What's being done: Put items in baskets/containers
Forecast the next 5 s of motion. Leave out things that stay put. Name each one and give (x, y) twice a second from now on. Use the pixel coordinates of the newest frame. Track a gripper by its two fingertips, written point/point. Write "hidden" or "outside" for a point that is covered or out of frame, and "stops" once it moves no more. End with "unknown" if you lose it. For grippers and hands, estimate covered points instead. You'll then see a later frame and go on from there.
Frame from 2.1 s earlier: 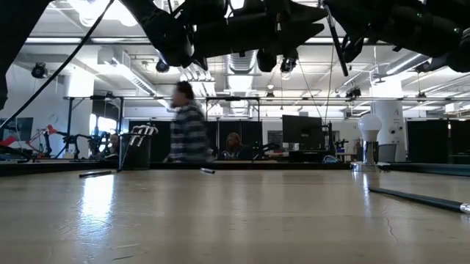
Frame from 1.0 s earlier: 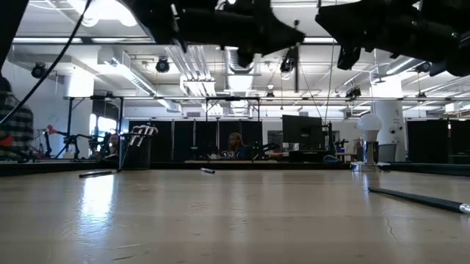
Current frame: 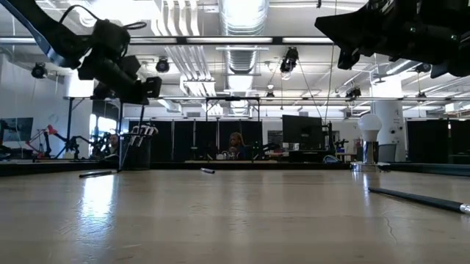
black pen with silver clip: (142, 114) (137, 136) (135, 145) stops
black pen with silver clip: (99, 173) (99, 173) (99, 173) (99, 173) (99, 173) (99, 173) (100, 169) (120, 134) (155, 106) (156, 99) (146, 114)
robot's left gripper: (146, 102)/(147, 102) (141, 124)/(145, 124) (143, 107)/(149, 106) (133, 125)/(140, 124) (108, 158)/(118, 158) (111, 167)/(121, 167) (117, 170)/(118, 171) (133, 128)/(133, 128) (168, 87)/(168, 87) (166, 76)/(166, 76) (153, 97)/(153, 97)
robot's right gripper: (315, 23)/(315, 23) (313, 30)/(313, 30) (313, 31)/(313, 31) (313, 33)/(313, 33) stops

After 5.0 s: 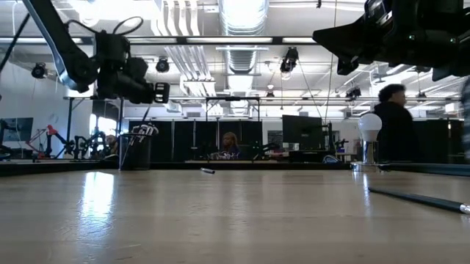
black pen with silver clip: (146, 114) (147, 128) (139, 146) stops
black pen with silver clip: (426, 200) (426, 200) (426, 200) (426, 200) (426, 200) (421, 200) (416, 200) (380, 159) (298, 57) (258, 26) (252, 23)
robot's left gripper: (153, 97)/(153, 97) (152, 112)/(152, 112) (155, 98)/(159, 97) (179, 88)/(179, 88) (180, 88)/(180, 88) (184, 106)/(185, 106) (185, 108)/(185, 108) (186, 103)/(186, 103) (191, 73)/(192, 64) (221, 21)/(221, 8) (250, 3)/outside
robot's right gripper: (312, 36)/(312, 36) (312, 36)/(312, 36) (312, 38)/(312, 38) (312, 79)/(312, 79) (403, 123)/(386, 127) (442, 183)/(403, 181) (443, 210)/(421, 208) (415, 195)/(414, 195) (301, 69)/(301, 70) (254, 28)/(253, 29) (251, 23)/(251, 24)

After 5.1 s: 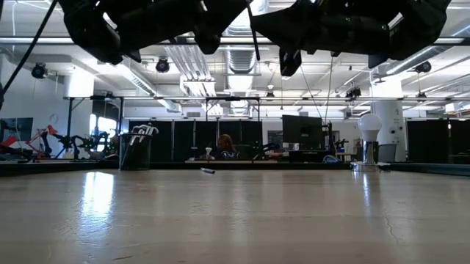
black pen with silver clip: (252, 23) (252, 24) (204, 47) (159, 79) (140, 119) (136, 137) (135, 144) stops
black pen with silver clip: (208, 171) (208, 171) (208, 171) (208, 171) (208, 171) (208, 171) (208, 171) (208, 171) (204, 171) (209, 171) (221, 173)
robot's left gripper: outside outside (212, 33)/(212, 33) (160, 76)/(161, 76) (145, 110)/(145, 110) (143, 117)/(149, 116) (175, 114)/(182, 111) (194, 154)/(202, 153) (196, 169)/(204, 168) (211, 169)/(212, 169) (245, 159)/(245, 159)
robot's right gripper: (251, 23)/(251, 23) (251, 25)/(251, 25) (254, 41)/(253, 47) (256, 47)/(255, 49) (257, 50)/(257, 51) (258, 54)/(258, 55) (259, 66)/(259, 67) (262, 72)/(262, 73) (263, 72)/(262, 73) (263, 71)/(262, 72) (291, 72)/(290, 73)

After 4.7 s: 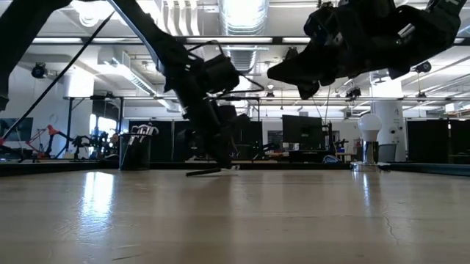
black pen with silver clip: (213, 171) (227, 175) (222, 174) (222, 175) (236, 178) (252, 178) (257, 178) stops
robot's left gripper: (225, 167)/(226, 167) (250, 155)/(250, 155) (210, 165)/(215, 166) (199, 182)/(204, 183) (223, 172)/(227, 172) (231, 172)/(231, 172) (259, 158)/(259, 158) (196, 125)/(196, 125) (179, 131)/(179, 131) stops
robot's right gripper: (267, 73)/(266, 74) (313, 81)/(312, 82) (318, 83)/(317, 83) (301, 116)/(297, 118) (302, 120)/(295, 123) (312, 114)/(310, 115) (305, 116)/(303, 117) (265, 144)/(261, 146) (235, 173)/(242, 175) (248, 176)/(248, 176) (271, 152)/(271, 152)

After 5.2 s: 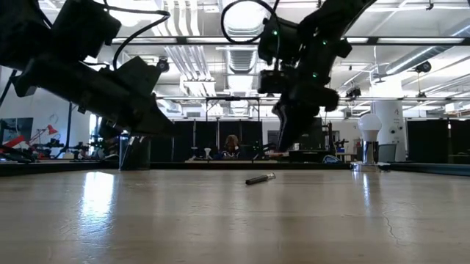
black pen with silver clip: (261, 179) (261, 179) (256, 178) (260, 147) (227, 108) (214, 95) (197, 100) (174, 99) (147, 100) (142, 123) (135, 142)
robot's left gripper: (178, 133)/(178, 133) (180, 135)/(180, 135) (179, 136)/(179, 136) (191, 130)/(192, 128) (228, 102)/(231, 88) (229, 105)/(233, 92) (228, 100)/(229, 99) (192, 86)/(192, 85) (150, 88)/(151, 88) (148, 113)/(149, 113) (138, 118)/(144, 118)
robot's right gripper: (280, 150)/(279, 150) (278, 164)/(269, 162) (277, 180)/(272, 179) (272, 154)/(272, 154) (258, 109)/(258, 109) (244, 90)/(244, 90) (254, 80)/(252, 78) (298, 84)/(297, 84) (302, 94)/(302, 93) stops

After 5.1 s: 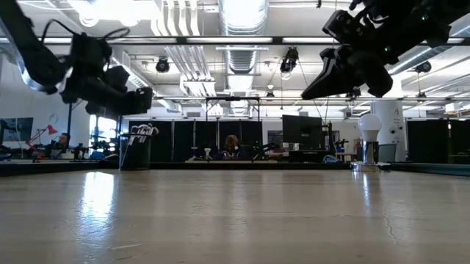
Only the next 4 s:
robot's left gripper: (139, 114)/(144, 113) (163, 80)/(163, 80) (153, 78)/(153, 78) (136, 75)/(136, 75) (127, 85)/(127, 85) (128, 89)/(128, 89) stops
robot's right gripper: (302, 96)/(302, 96) (318, 80)/(318, 80) (358, 67)/(358, 67) (367, 73)/(367, 73) (364, 73)/(364, 73) (362, 82)/(361, 82) stops

